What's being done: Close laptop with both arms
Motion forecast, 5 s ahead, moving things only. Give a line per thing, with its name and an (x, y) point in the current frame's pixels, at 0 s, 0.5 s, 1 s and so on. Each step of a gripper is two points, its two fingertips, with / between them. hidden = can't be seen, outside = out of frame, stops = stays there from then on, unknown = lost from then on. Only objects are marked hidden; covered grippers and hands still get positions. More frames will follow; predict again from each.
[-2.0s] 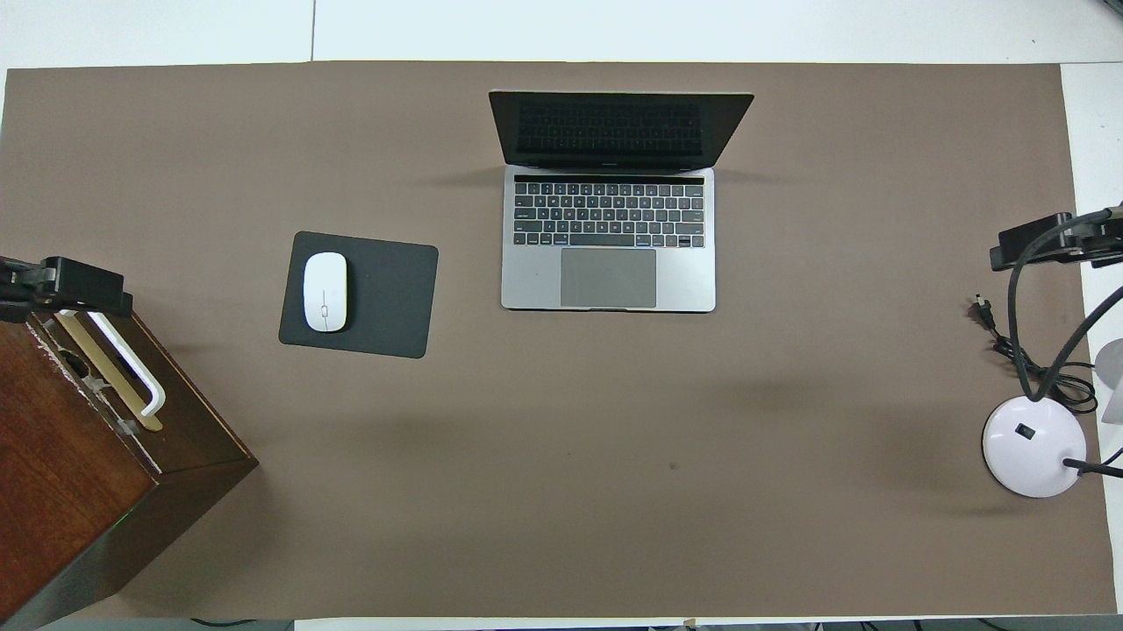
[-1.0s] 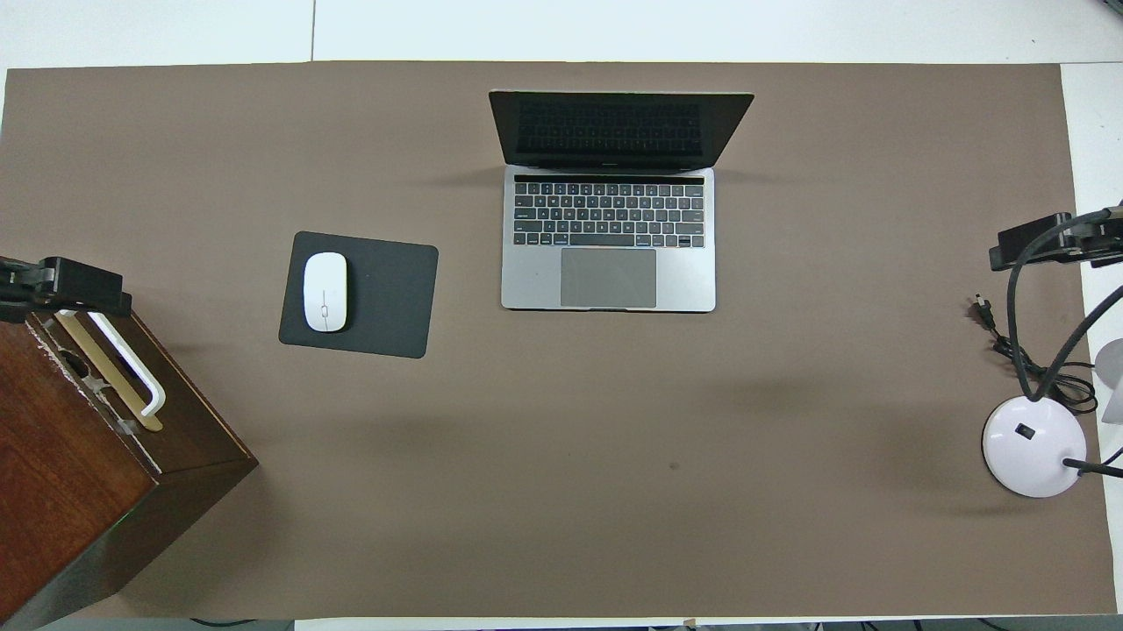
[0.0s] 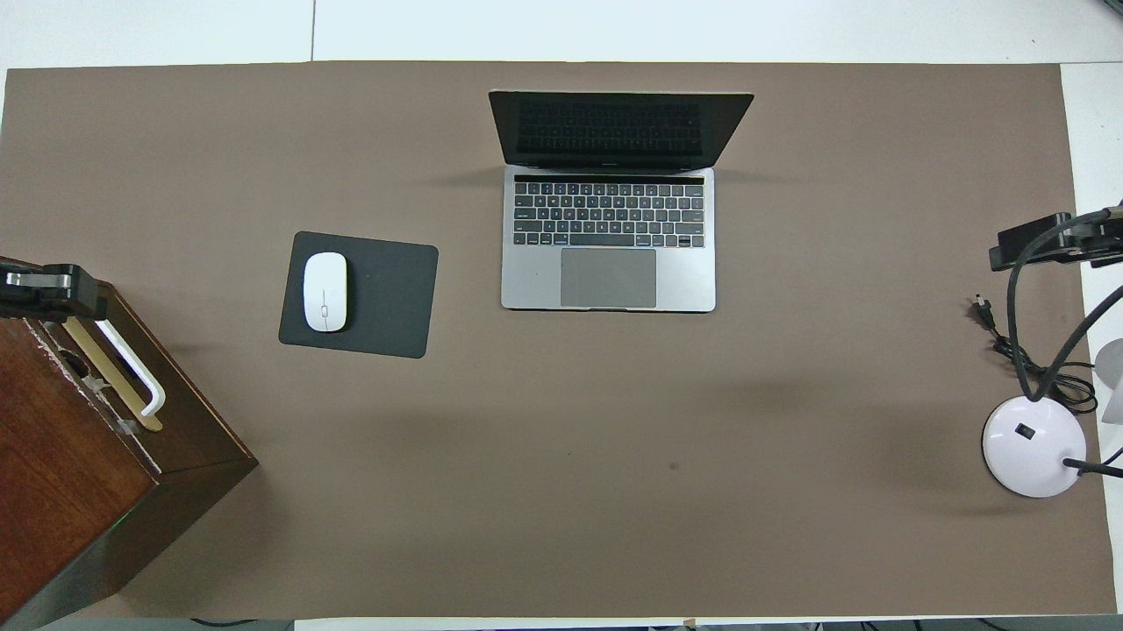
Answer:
robot's left gripper: (99, 307)/(53, 310) (104, 278)/(103, 278) (188, 230)/(187, 230) (343, 236)/(343, 236) (464, 283)/(463, 283) (513, 305)/(512, 304) (524, 299)/(523, 298) (525, 299)/(525, 299) (525, 292)/(525, 292) (525, 289)/(525, 288) (517, 284)/(517, 283)
robot's right gripper: (1091, 256)/(998, 258) (1093, 221)/(1006, 225) (1058, 182)/(1024, 184) (1042, 139)/(1041, 139) (984, 110)/(983, 110) (933, 93)/(932, 93) (905, 77)/(904, 77) (854, 62)/(854, 62) (793, 45)/(792, 45) (755, 38)/(754, 37) (732, 22)/(731, 22)

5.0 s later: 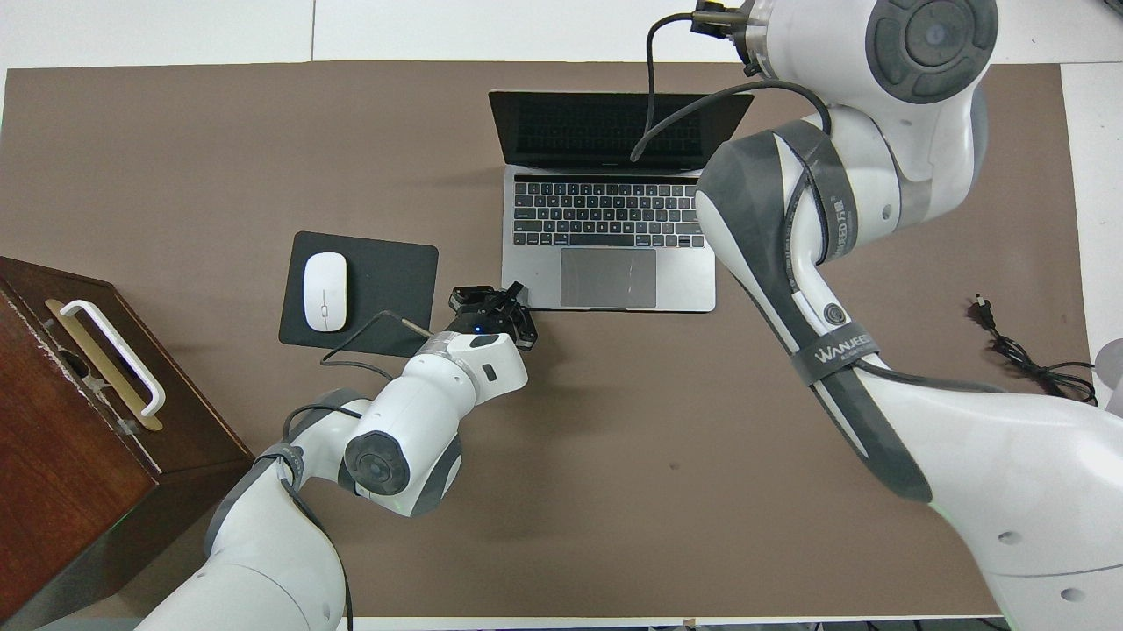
silver laptop: (614, 200) (614, 200) (614, 200) (614, 200) (614, 200) (614, 200) (614, 200) (614, 203) (614, 211) (612, 220) (612, 233)
robot's right gripper: (733, 25)/(732, 25) (711, 16)/(711, 16) (663, 28)/(662, 28) (649, 33)/(648, 33) (643, 37)/(643, 37) (615, 56)/(614, 56) (617, 69)/(617, 69) (614, 83)/(614, 83) (605, 102)/(604, 102) (607, 121)/(606, 121) (619, 149)/(618, 148)

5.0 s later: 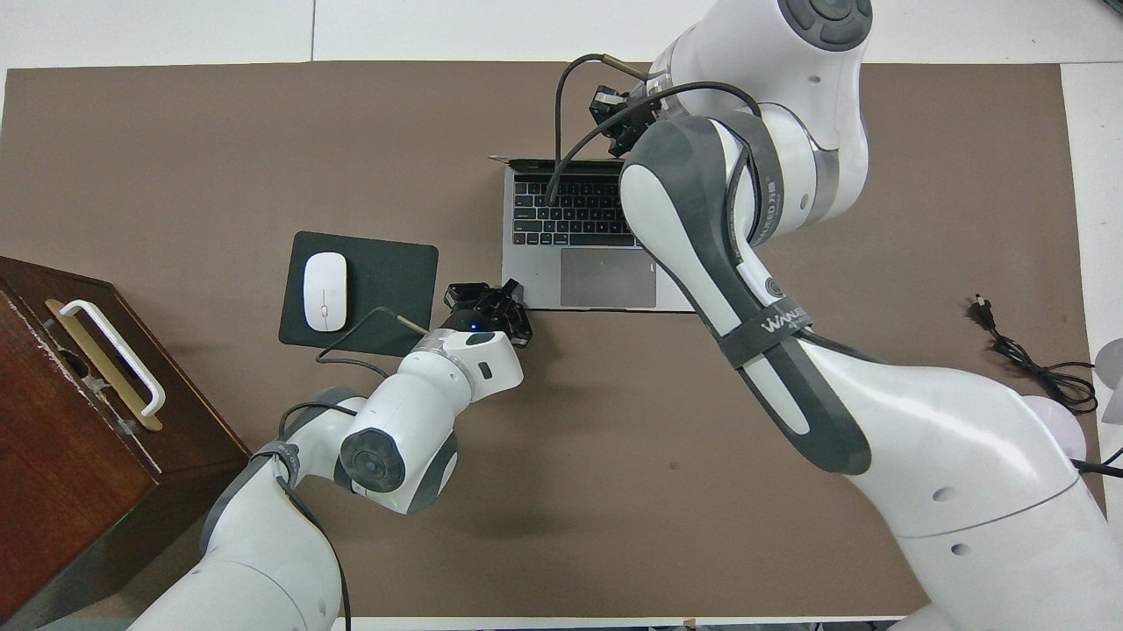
robot's right gripper: (616, 145)/(616, 145) (637, 182)/(636, 181) (653, 220)/(652, 220) (658, 247)/(658, 247) (666, 272)/(666, 272) (672, 288)/(671, 288) (673, 299)/(673, 298) (671, 307)/(670, 307) (671, 308)/(670, 308) (674, 316)/(674, 316) (684, 305)/(683, 305)

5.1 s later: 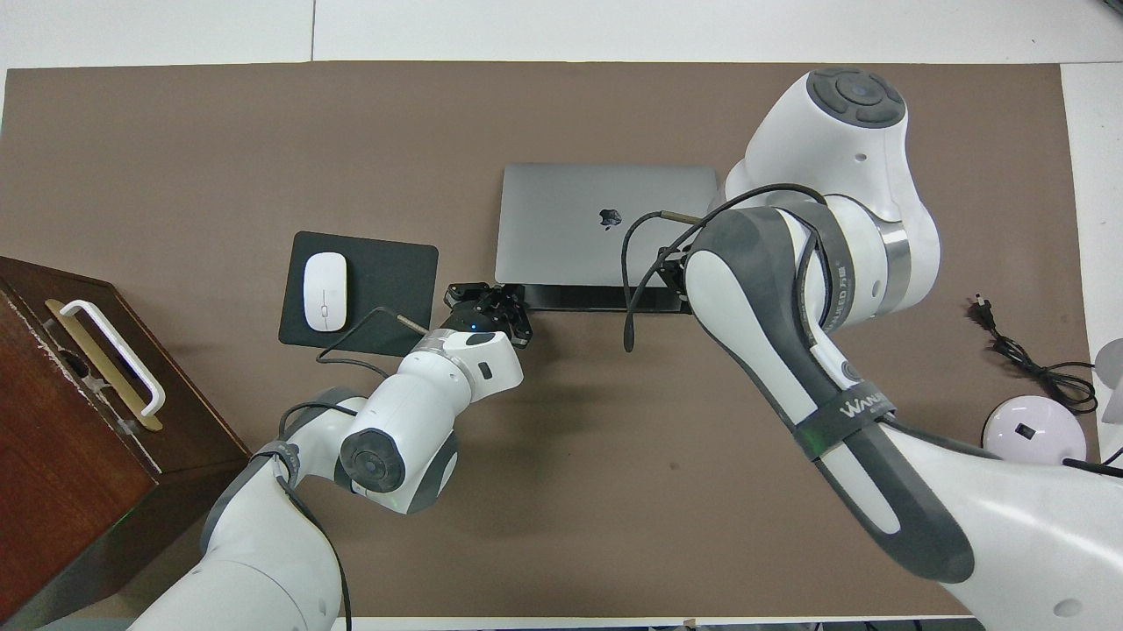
robot's left gripper: (513, 281)/(513, 281) (513, 281)/(512, 281) (513, 281)/(512, 281) (512, 281)/(512, 281) (512, 282)/(511, 282) (495, 303)/(495, 303) (440, 315)/(440, 315) (289, 306)/(288, 306) (174, 304)/(146, 299) (126, 309)/(30, 296) (116, 304)/(23, 295)
robot's right gripper: (687, 303)/(686, 303) (724, 281)/(723, 281) (753, 262)/(752, 262) (835, 206)/(834, 206) (904, 176)/(903, 176) (994, 146)/(924, 154) (1120, 140)/(1015, 152) outside/(1023, 201) outside/(1027, 221) stops

